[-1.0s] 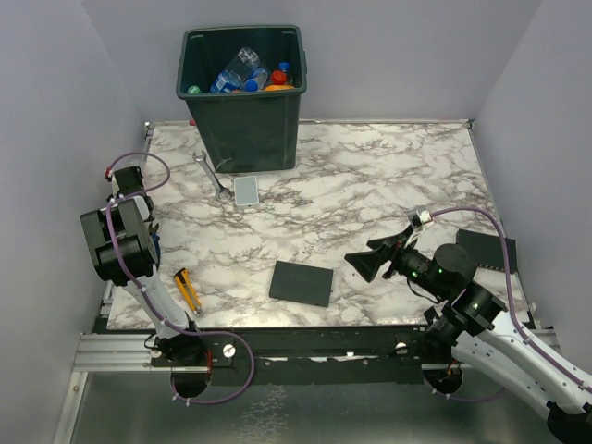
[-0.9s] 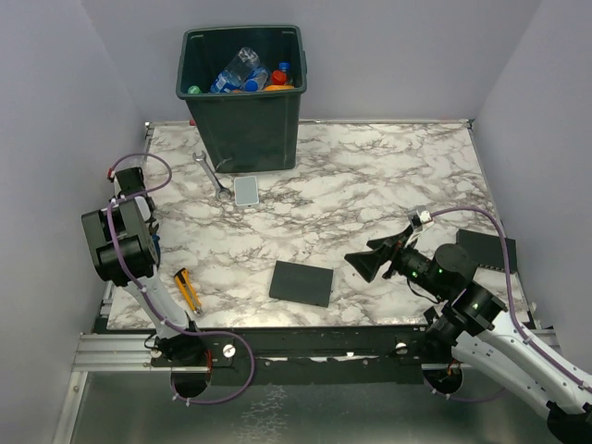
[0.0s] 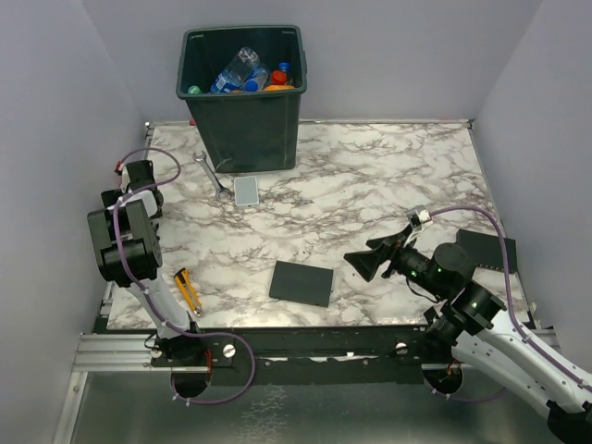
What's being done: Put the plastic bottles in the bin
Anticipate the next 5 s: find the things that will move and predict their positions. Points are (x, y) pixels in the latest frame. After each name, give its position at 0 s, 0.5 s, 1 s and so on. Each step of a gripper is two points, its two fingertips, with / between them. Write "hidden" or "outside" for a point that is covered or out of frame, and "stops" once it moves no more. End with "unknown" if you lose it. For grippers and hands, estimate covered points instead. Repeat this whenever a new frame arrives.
clear plastic bottle with red label and cap: hidden hidden hidden hidden hidden hidden (141, 182) (165, 180) (177, 194) (184, 207) (189, 220)
robot's left gripper: (112, 225)/(141, 219) (111, 223)/(137, 218) (112, 217)/(134, 214) (114, 217)/(132, 214) (112, 222)/(126, 219) (117, 221)/(126, 219) (140, 196)/(140, 196) (134, 190)/(164, 176) (156, 176)/(185, 172) (172, 192)/(200, 188) (185, 208)/(214, 202)

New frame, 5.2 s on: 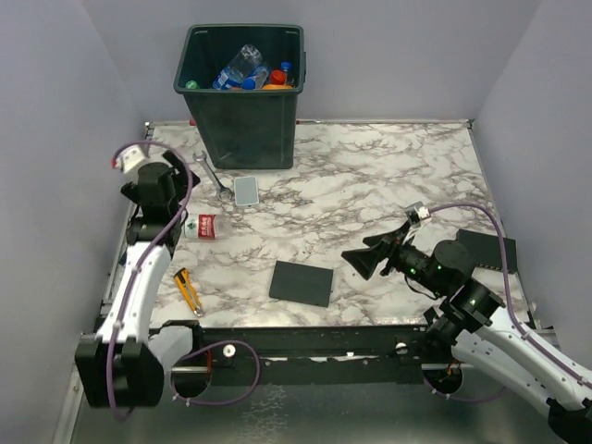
clear plastic bottle with red label and cap: (191, 226) (191, 224) (192, 223) (193, 222) (194, 220) (198, 207) (212, 180) (243, 172) (259, 103) (266, 60) (260, 48)
robot's left gripper: (159, 191)/(186, 169) (170, 228)/(178, 197) (195, 240)/(201, 209) (203, 239)/(206, 208) (195, 236)/(200, 208) (201, 222)/(204, 216) (218, 181)/(223, 177) (250, 182)/(255, 182) (241, 174)/(260, 174) (181, 164)/(206, 149) (189, 187)/(217, 171)
robot's right gripper: (343, 252)/(362, 239) (337, 248)/(356, 236) (330, 248)/(350, 237) (329, 249)/(348, 237) (326, 250)/(346, 238) (321, 243)/(338, 228) (287, 246)/(299, 229) (250, 233)/(263, 211) (247, 218)/(255, 207) (265, 75)/(277, 72) (245, 89)/(257, 96)

